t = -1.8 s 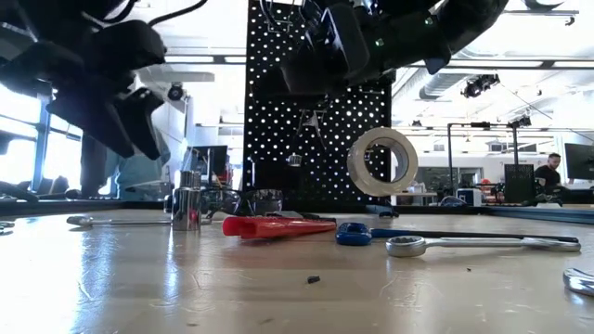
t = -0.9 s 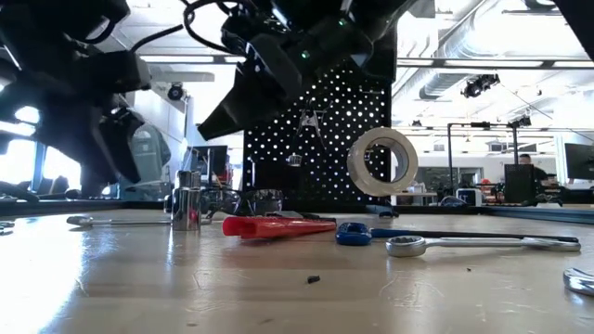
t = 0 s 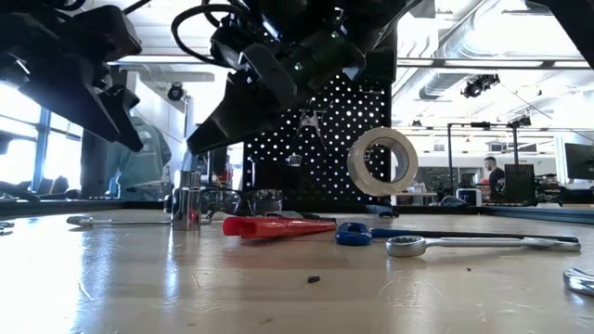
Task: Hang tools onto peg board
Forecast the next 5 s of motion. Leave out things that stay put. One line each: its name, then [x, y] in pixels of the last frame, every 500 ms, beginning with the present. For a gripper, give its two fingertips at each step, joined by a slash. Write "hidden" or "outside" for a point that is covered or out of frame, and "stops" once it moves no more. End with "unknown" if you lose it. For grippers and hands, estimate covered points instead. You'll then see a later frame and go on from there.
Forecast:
chrome socket: [187, 200] [187, 200] [187, 200] [187, 200] [187, 200] [187, 200] [198, 201] [215, 185] [244, 142] [266, 124] [275, 131]
robot's left gripper: [141, 145]/[119, 138] [150, 176]/[129, 175] [162, 187]/[143, 188] [167, 183]/[150, 184] [168, 183]/[150, 184] [167, 184]/[149, 186] [163, 188]/[144, 191] [160, 189]/[142, 195] stops
robot's right gripper: [187, 152]/[189, 155] [183, 166]/[186, 168] [176, 179]/[180, 181] [173, 176]/[177, 179] [174, 181]/[177, 183] [177, 183]/[179, 185] [188, 180]/[189, 181] [206, 162]/[208, 163] [235, 127]/[237, 127] [261, 116]/[264, 115] [267, 121]/[270, 121]

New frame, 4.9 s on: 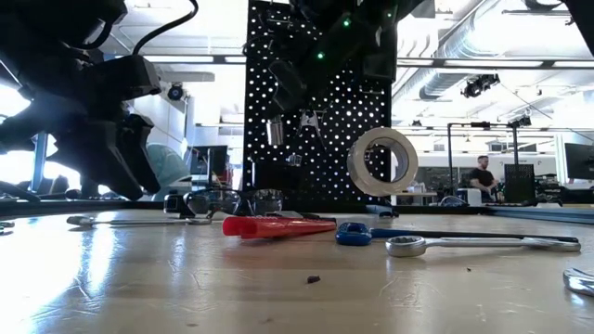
chrome socket: [275, 129] [278, 141] [281, 152] [280, 153] [279, 153] [278, 153] [277, 153] [282, 158] [280, 164] stops
robot's left gripper: [158, 188]/[140, 195] [161, 185]/[145, 191] [161, 185]/[144, 192] [161, 185]/[144, 192] [161, 185]/[144, 192] [161, 185]/[144, 192] [161, 185]/[144, 192] [161, 185]/[144, 192] [160, 186]/[143, 192] [161, 186]/[143, 192] [196, 145]/[175, 141]
robot's right gripper: [267, 120]/[271, 120] [269, 139]/[272, 137] [272, 143]/[276, 142] [270, 143]/[274, 140] [269, 144]/[273, 142] [268, 145]/[271, 144] [266, 145]/[270, 144] [272, 152]/[277, 150] [273, 152]/[278, 150] [272, 148]/[277, 145] [322, 149]/[323, 145]

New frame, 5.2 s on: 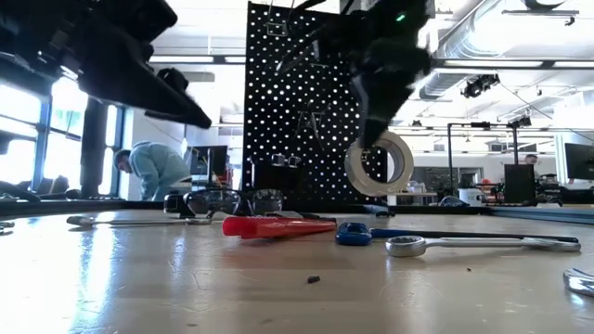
chrome socket: hidden hidden hidden hidden hidden hidden hidden [380, 109] [313, 96] [280, 113] [270, 130]
robot's left gripper: [209, 121]/[189, 112] [223, 98]/[205, 85] [244, 133]/[225, 125] [271, 122]/[261, 112] [281, 126]/[274, 116] [280, 128]/[273, 118] [260, 166]/[250, 162] [213, 216]/[197, 221] [182, 223]/[165, 228] [173, 211]/[156, 214] [169, 214]/[151, 217]
robot's right gripper: [367, 156]/[364, 154] [486, 148]/[473, 143] [543, 115]/[523, 110] outside outside outside outside [380, 107]/[381, 110] [310, 96]/[313, 97] [274, 114]/[278, 114] [270, 133]/[274, 132]

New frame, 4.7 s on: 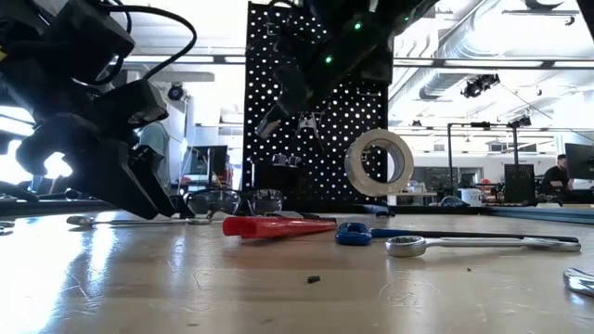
chrome socket: [270, 122] [270, 136] [271, 149] [271, 154] [271, 154] [269, 155] [270, 159] [270, 163] stops
robot's left gripper: [171, 212]/[153, 216] [170, 213]/[151, 217] [173, 210]/[155, 212] [174, 208]/[157, 210] [174, 208]/[157, 210] [174, 208]/[157, 210] [174, 208]/[157, 210] [174, 208]/[157, 210] [174, 208]/[157, 210] [179, 204]/[161, 206] [191, 188]/[173, 187]
robot's right gripper: [271, 125]/[274, 124] [270, 135]/[274, 134] [274, 151]/[278, 149] [273, 152]/[278, 150] [272, 152]/[276, 150] [270, 152]/[275, 150] [268, 152]/[274, 150] [267, 152]/[274, 150] [276, 155]/[281, 152] [335, 121]/[339, 117] [508, 198]/[511, 189]

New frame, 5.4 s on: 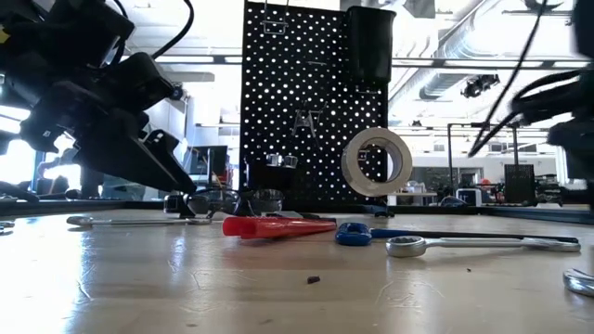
robot's left gripper: [193, 189]/[174, 188] [198, 182]/[180, 178] [197, 183]/[180, 179] [198, 182]/[182, 176] [197, 184]/[184, 174] [200, 186]/[189, 177] stops
robot's right gripper: outside outside outside outside [589, 251]/outside [538, 232]/[547, 227] [536, 203]/[536, 192] [564, 214]/[554, 207] outside/[592, 214] outside outside

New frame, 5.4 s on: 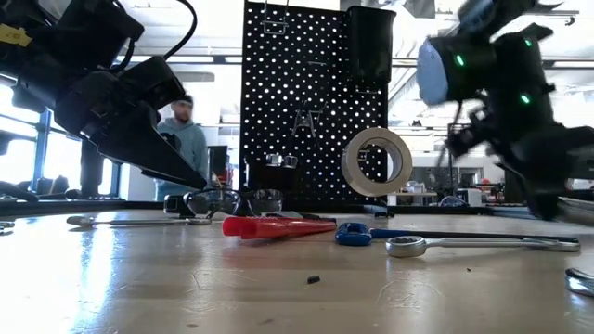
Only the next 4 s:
chrome socket: [574, 212] [442, 154] [310, 96] [281, 120] [274, 140] [280, 153] [285, 163] stops
robot's left gripper: [203, 185]/[192, 177] [204, 184]/[194, 178] [206, 184]/[198, 182] [206, 184]/[198, 183] [207, 183]/[197, 184] [219, 159]/[207, 151] [233, 138]/[223, 125] [271, 176]/[272, 173] [279, 193]/[290, 197]
robot's right gripper: [537, 229]/[532, 226] [387, 140]/[387, 139] [290, 87]/[294, 89] [257, 116]/[262, 114] [258, 130]/[263, 127] [260, 138]/[269, 134] [255, 133]/[264, 126] [265, 105]/[274, 94] [289, 81]/[298, 71]

